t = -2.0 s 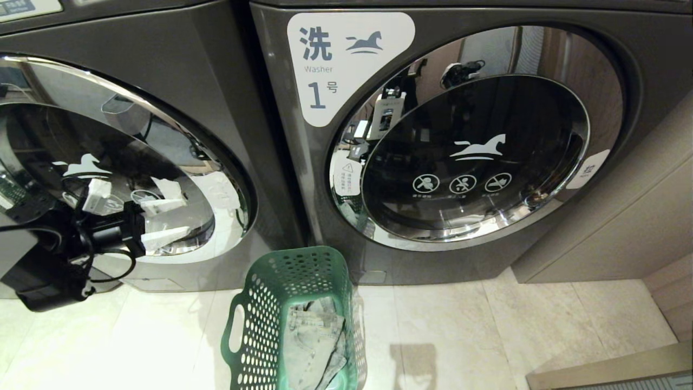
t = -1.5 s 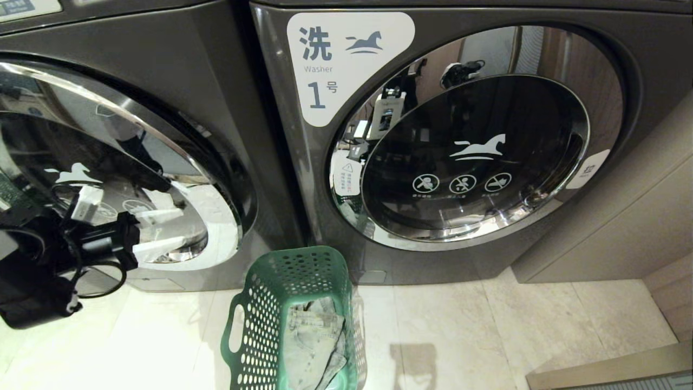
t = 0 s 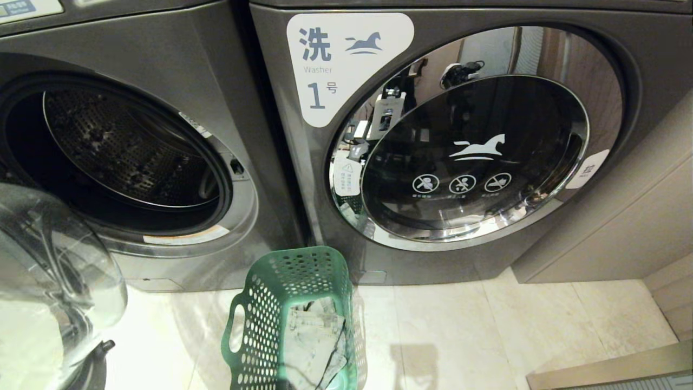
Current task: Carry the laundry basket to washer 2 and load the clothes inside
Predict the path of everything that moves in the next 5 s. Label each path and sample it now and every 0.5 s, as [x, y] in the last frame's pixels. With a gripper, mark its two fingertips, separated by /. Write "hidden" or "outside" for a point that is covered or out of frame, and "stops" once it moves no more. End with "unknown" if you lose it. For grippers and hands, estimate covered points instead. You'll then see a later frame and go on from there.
round glass washer door: [38, 290] [19, 300] [12, 305] [15, 302] [23, 297] [24, 297] [15, 303] [8, 310] [4, 298] [3, 283] [2, 269]

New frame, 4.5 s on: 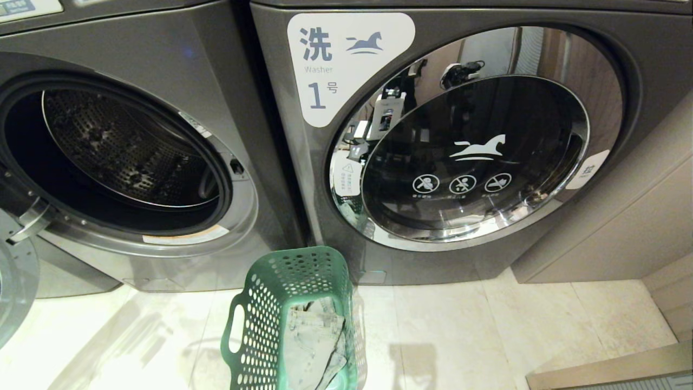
round glass washer door: [3, 284] [2, 270] [3, 271] [3, 272] [3, 270] [2, 268] [2, 259] [3, 247] [3, 235] stops
faded denim shorts: [314, 346] [314, 346] [314, 346] [314, 346] [314, 346] [314, 346] [315, 340] [316, 332] [317, 324] [318, 322] [330, 322]
robot's left gripper: outside outside [36, 325]/[39, 325] outside outside outside stops

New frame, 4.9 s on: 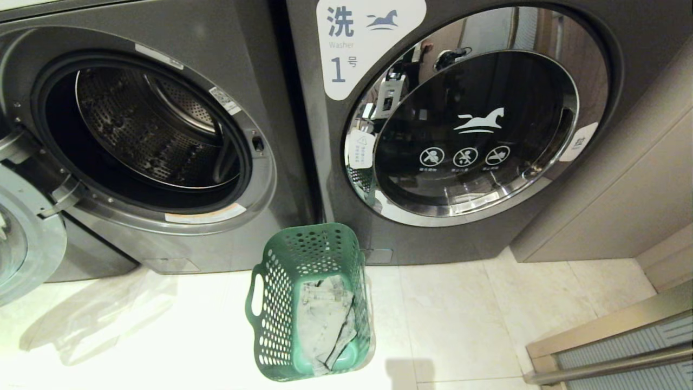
round glass washer door: [4, 232] [8, 233] [16, 234] [35, 232] [44, 231] [43, 227] [29, 225] [16, 225] [7, 223] stops
faded denim shorts: [326, 322] [354, 322] [384, 321] [414, 322] [425, 321] [428, 316] [430, 303] [433, 290] [436, 281] stops

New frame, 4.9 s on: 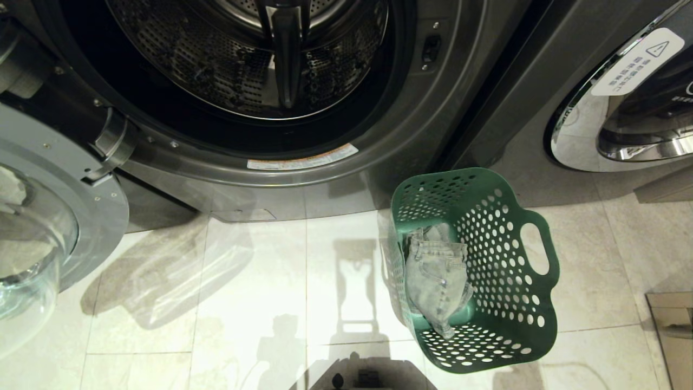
robot's right gripper: outside [602, 366]/[603, 365] [526, 340]/[541, 335] [472, 301]/[500, 295] [446, 294]/[477, 287] [432, 272]/[466, 265] [420, 259]/[453, 252] [409, 254]/[442, 246] [404, 253]/[436, 242] [413, 258]/[445, 244] [423, 254]/[454, 241]

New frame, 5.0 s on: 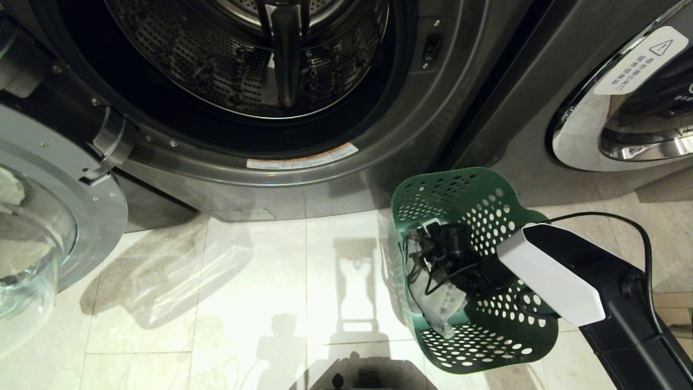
faded denim shorts: [437, 277] [437, 276] [440, 276] [445, 277] [454, 276] [469, 260] [495, 255] [524, 254] [548, 250] [557, 244] [564, 239]
robot's right gripper: [423, 254]/[454, 241] [435, 251]/[443, 248] [443, 252]/[445, 252] [460, 258]/[462, 257] [491, 257]/[493, 257] [511, 223]/[515, 223] [581, 196]/[584, 195] [624, 188]/[628, 188] [628, 199]/[632, 199] [633, 196]/[637, 196] [648, 190]/[651, 189]

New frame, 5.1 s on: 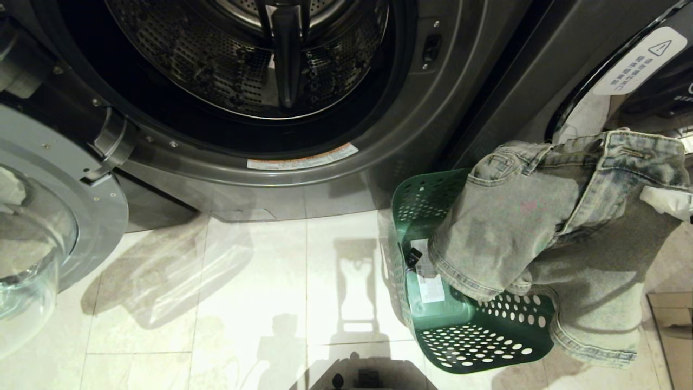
round glass washer door: [5, 219] [14, 219] [27, 222] [42, 226] [50, 231] [50, 231] [61, 221] [126, 174] [185, 144] [201, 140] [201, 142]
faded denim shorts: [565, 239] [567, 245] [574, 275] [568, 292] [564, 302] [566, 304] [574, 306] [570, 303] [568, 309] [574, 311] [579, 316]
robot's right gripper: [648, 190]/[651, 189] [649, 190]/[652, 189] [655, 212]/[659, 212] [649, 228]/[652, 227] [642, 239]/[646, 237] [640, 247]/[643, 246] [644, 240]/[647, 238] [646, 240]/[649, 238] [646, 243]/[649, 242] [651, 244]/[655, 243] [657, 248]/[660, 246]

